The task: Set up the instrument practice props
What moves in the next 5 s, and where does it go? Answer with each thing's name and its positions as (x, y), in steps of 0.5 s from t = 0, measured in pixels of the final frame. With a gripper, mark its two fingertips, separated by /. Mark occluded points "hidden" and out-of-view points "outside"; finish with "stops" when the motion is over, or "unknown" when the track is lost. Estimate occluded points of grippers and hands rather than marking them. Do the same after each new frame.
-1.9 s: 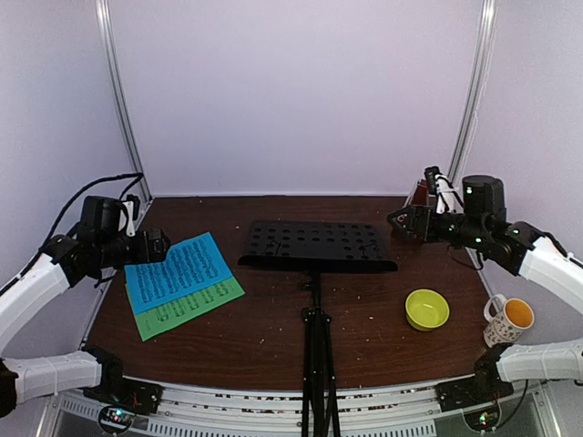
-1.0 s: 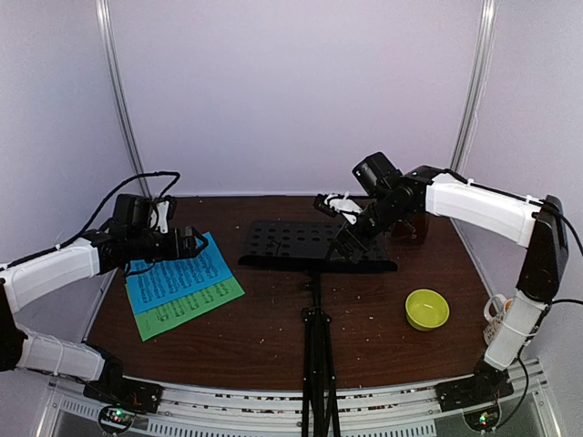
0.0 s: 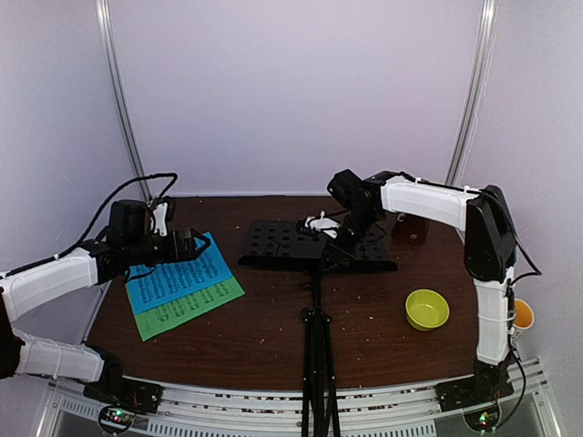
black music stand: (317, 297) (315, 296) (312, 295) (311, 287) (312, 254) (314, 213) (318, 154) (304, 134) (299, 126) (303, 121) (301, 125)
robot's left gripper: (185, 246)/(210, 242) (188, 247)/(212, 243) (188, 245)/(212, 240) (185, 238)/(209, 233) (179, 233)/(203, 228) (165, 223)/(190, 218) (159, 227)/(183, 222) (194, 239)/(221, 245) (239, 233)/(268, 247) (247, 218)/(281, 232) (242, 210)/(279, 221)
robot's right gripper: (322, 272)/(327, 257) (323, 272)/(325, 264) (320, 269)/(320, 268) (322, 262)/(322, 262) (325, 226)/(326, 225) (330, 191)/(330, 191) (333, 150)/(333, 149) (319, 136)/(319, 135) (312, 128)/(312, 128) (314, 126)/(314, 125) (310, 133)/(310, 132)

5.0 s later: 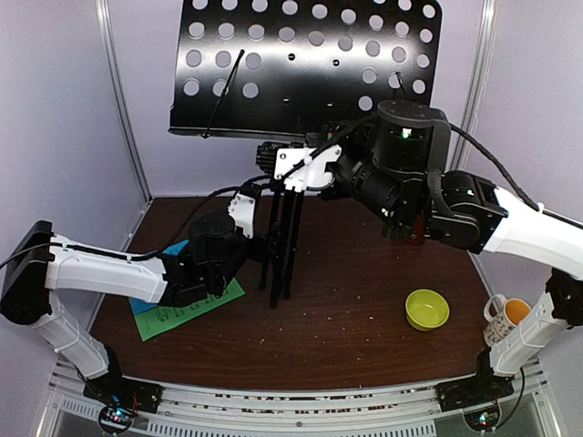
black music stand: (301, 126) (292, 139) (289, 143) (288, 144) (282, 146) (274, 148) (265, 151) stops
robot's left gripper: (242, 210)/(279, 222) (257, 222)/(280, 242) (275, 233)/(285, 252) (270, 237)/(278, 250) (269, 236)/(277, 249) (250, 237)/(268, 260) (259, 249)/(273, 269) (261, 246)/(275, 264) stops
robot's right gripper: (309, 135)/(309, 134) (304, 150)/(304, 150) (305, 147)/(305, 146) (301, 155)/(301, 154) (301, 155)/(301, 154) (291, 166)/(291, 166) (297, 167)/(299, 155) (299, 169)/(303, 148) (310, 174)/(318, 139) (320, 179)/(332, 137) (322, 196)/(334, 151)

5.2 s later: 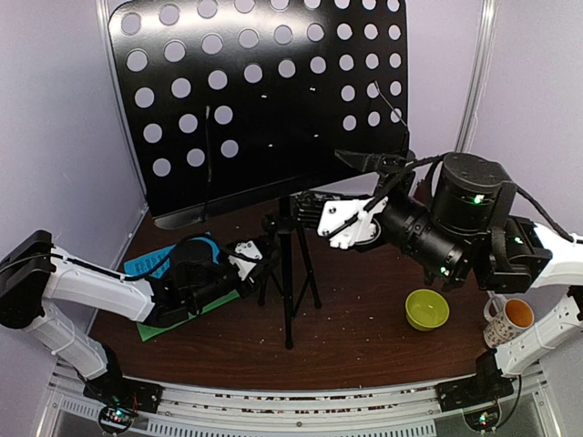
black music stand: (263, 151) (263, 151) (263, 151) (263, 151) (263, 151) (262, 151) (265, 149) (264, 148) (252, 150) (256, 145) (274, 130)
robot's left gripper: (262, 243)/(277, 263) (248, 241)/(266, 265) (243, 261)/(257, 284) (250, 276)/(262, 297) (255, 276)/(266, 295) (262, 273)/(271, 289) (265, 274)/(271, 284) (266, 275)/(268, 280) (261, 269)/(264, 273) (256, 258)/(258, 262) (261, 236)/(263, 240)
robot's right gripper: (324, 202)/(338, 153) (319, 245)/(336, 194) (326, 299)/(336, 266) (316, 304)/(323, 281) (311, 296)/(317, 276) (307, 293)/(311, 276) (307, 287)/(310, 278) (309, 283)/(311, 276) (312, 274)/(314, 268) (316, 265)/(318, 259) (321, 245)/(323, 240)

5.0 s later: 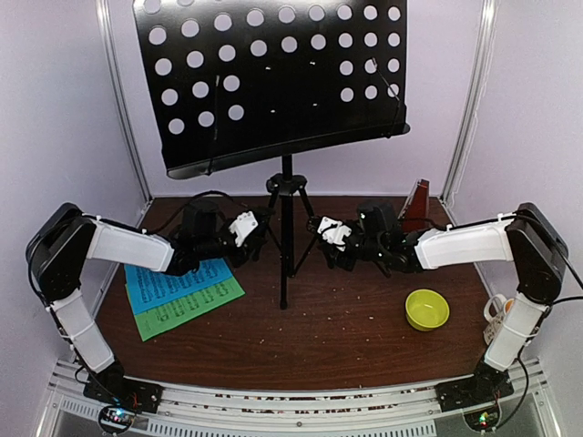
black music stand: (275, 129) (314, 130) (333, 127) (334, 123) (326, 118) (314, 123) (314, 131) (302, 130) (295, 128) stops
robot's left gripper: (262, 236)/(264, 240) (272, 232)/(274, 236) (277, 225)/(278, 229) (276, 220)/(277, 224) (273, 228)/(274, 231) (269, 242)/(271, 245) (279, 245)/(281, 249) (276, 247)/(279, 250) (265, 274)/(270, 284) (247, 275)/(260, 295) (266, 278)/(284, 302)
robot's right gripper: (321, 246)/(323, 240) (328, 248)/(330, 243) (330, 249)/(333, 244) (328, 246)/(330, 241) (328, 245)/(328, 245) (323, 263)/(323, 263) (325, 269)/(326, 266) (322, 271)/(325, 262) (320, 278)/(327, 257) (331, 259)/(345, 235) (321, 240)/(332, 220)

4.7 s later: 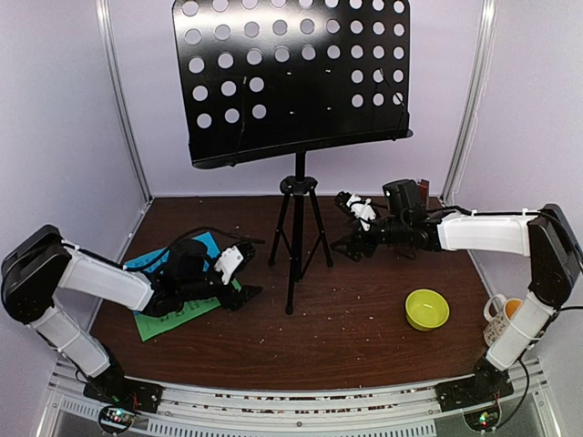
black music stand: (293, 128) (293, 128) (293, 128) (292, 128) (297, 128) (303, 127) (306, 127) (319, 132) (315, 139) (308, 145) (304, 148)
robot's left gripper: (247, 268)/(262, 290) (274, 274)/(294, 294) (288, 268)/(307, 279) (288, 274)/(297, 279) (281, 278)/(290, 283) (282, 267)/(301, 280) (289, 271)/(299, 277) (284, 280)/(287, 282) (271, 294)/(274, 297) (257, 306)/(260, 309) (251, 317)/(254, 320)
robot's right gripper: (331, 247)/(344, 226) (317, 237)/(326, 218) (312, 233)/(317, 222) (313, 231)/(315, 226) (317, 235)/(318, 231) (315, 242)/(317, 238) (315, 243)/(317, 240) (319, 249)/(321, 246) (320, 265)/(322, 262) (325, 279)/(327, 275) (324, 290)/(326, 286)

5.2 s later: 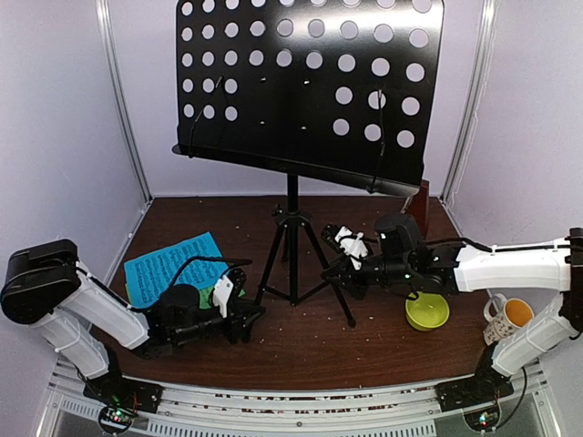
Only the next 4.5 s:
black music stand: (305, 144) (303, 128) (301, 121) (301, 123) (299, 121) (293, 119) (297, 119) (302, 119) stops
robot's left gripper: (259, 307)/(262, 310) (266, 276)/(269, 279) (265, 260)/(268, 262) (257, 270)/(260, 272) (263, 270)/(266, 272) (274, 271)/(277, 272) (280, 271)/(284, 272) (259, 284)/(283, 292) (191, 257)/(223, 259) (157, 290)/(188, 288)
robot's right gripper: (324, 276)/(327, 272) (326, 245)/(329, 242) (324, 228)/(327, 225) (329, 238)/(332, 234) (329, 230)/(332, 227) (326, 220)/(329, 217) (330, 222)/(338, 215) (338, 221)/(358, 206) (357, 217)/(386, 203) (347, 244)/(370, 236)

